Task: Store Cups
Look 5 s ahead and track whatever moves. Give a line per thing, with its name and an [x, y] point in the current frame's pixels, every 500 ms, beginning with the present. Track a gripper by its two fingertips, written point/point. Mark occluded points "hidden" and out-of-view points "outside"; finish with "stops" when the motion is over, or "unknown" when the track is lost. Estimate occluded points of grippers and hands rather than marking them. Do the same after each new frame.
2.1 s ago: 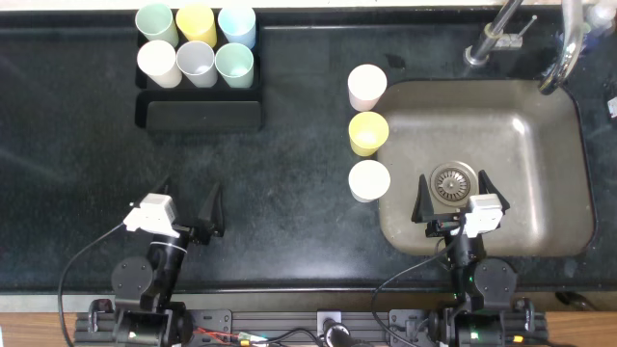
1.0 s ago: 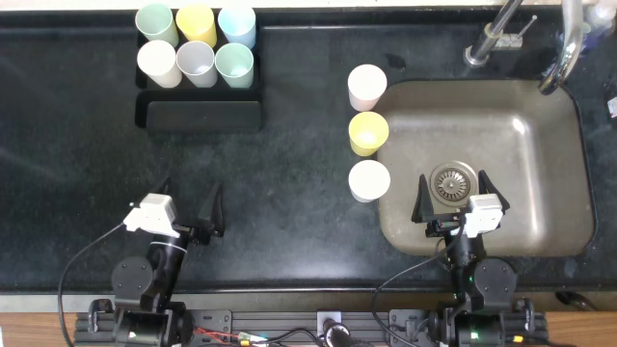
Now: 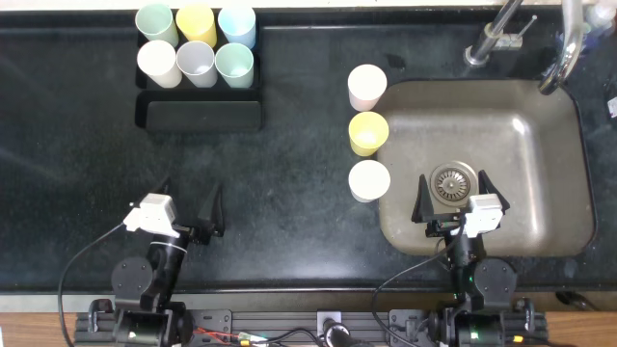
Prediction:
robot's left gripper: [171, 178]/[217, 184] [169, 178]/[216, 184] [167, 181]/[214, 186] [195, 138]/[242, 145] [251, 103]/[299, 113] [292, 80]/[339, 94] [321, 67]/[369, 83] [319, 62]/[368, 68] [326, 77]/[373, 78] [323, 87]/[369, 87] [322, 91]/[364, 90]

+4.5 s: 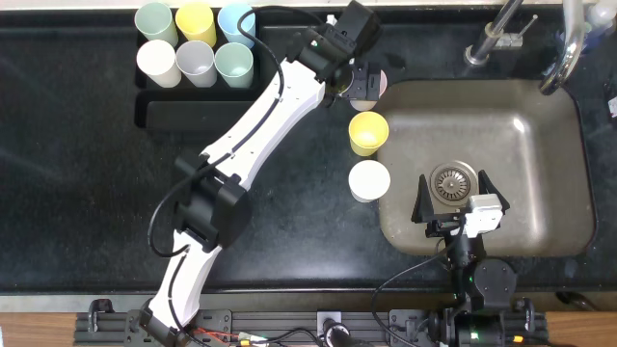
pink cup: [367, 88] [365, 89] [362, 90] [362, 90] [353, 77] [300, 73] [224, 55] [170, 91] [157, 113] [151, 105] [144, 97]
robot's left gripper: [323, 87]/[369, 87] [322, 91]/[364, 90] [344, 85]/[344, 85] [344, 85]/[344, 85] [333, 71]/[333, 71] [279, 69]/[279, 69] [196, 30]/[196, 30] [144, 81]/[144, 81] [119, 118]/[119, 118] [127, 103]/[127, 103] [121, 109]/[121, 109]

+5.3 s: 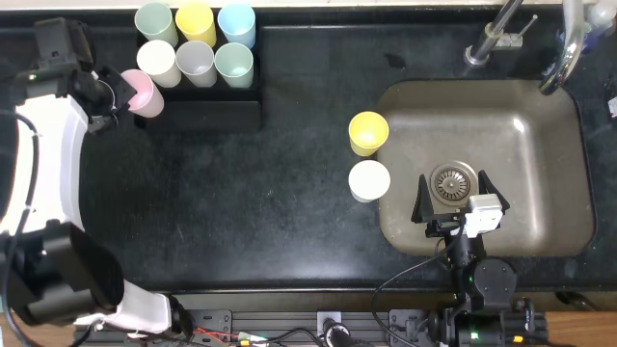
pink cup: [142, 93] [145, 96] [149, 99] [151, 101] [151, 101] [150, 102] [150, 102] [150, 102] hidden [150, 102] [150, 102]
robot's left gripper: [118, 104]/[118, 104] [122, 104]/[122, 104] [131, 107]/[131, 107] [130, 108]/[130, 108] [130, 107]/[130, 107] [129, 116]/[148, 98] [119, 118]/[147, 92] [107, 110]/[145, 76] [130, 86]/[185, 72] [165, 88]/[221, 85] [262, 96]/[310, 105]

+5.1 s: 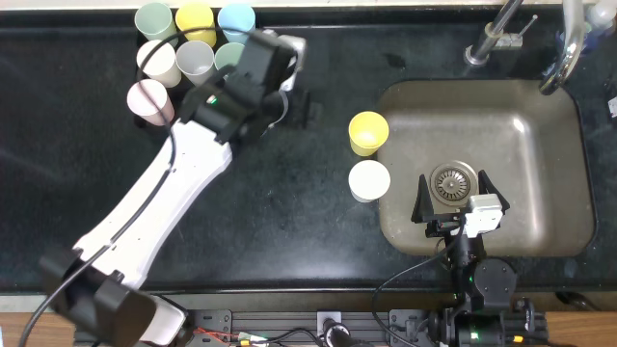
yellow cup: [368, 133] [368, 133] [368, 133] [368, 133] [362, 125] [314, 107] [273, 99] [236, 100] [200, 100] [191, 101] [188, 104]
robot's left gripper: [275, 91]/[323, 102] [311, 102]/[356, 115] [327, 110]/[370, 125] [325, 118]/[367, 131] [348, 121]/[348, 121] [322, 112]/[322, 112] [198, 97]/[198, 97] [155, 123]/[155, 123] [169, 117]/[169, 117] [182, 123]/[182, 122] [184, 126]/[184, 126]

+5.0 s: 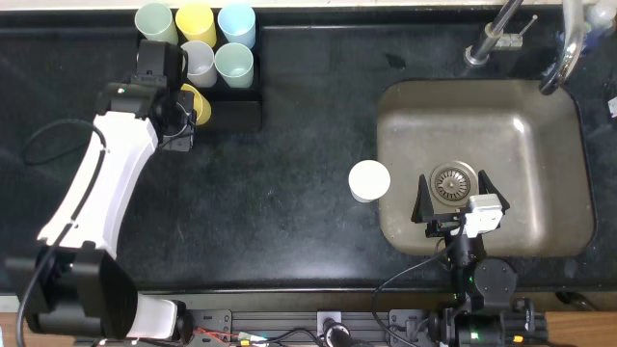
robot's left gripper: [184, 126]/[184, 126] [184, 123]/[184, 122] [185, 117]/[185, 116] [183, 126]/[183, 125] [186, 122]/[186, 122] [190, 126]/[190, 125] [191, 137]/[191, 115] [190, 130]/[189, 102] [188, 132]/[188, 100] [189, 109]/[194, 54] [137, 176]/[187, 153]

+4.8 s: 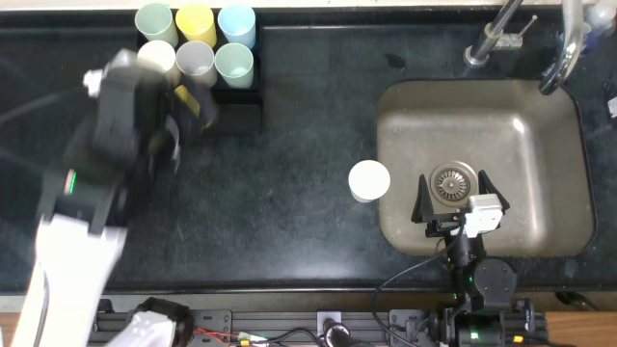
robot's left gripper: [160, 123]/[202, 88] [145, 195]/[193, 181] [166, 183]/[216, 190] [158, 186]/[207, 190] [153, 176]/[205, 181] [156, 177]/[207, 182] [149, 178]/[201, 181] stops

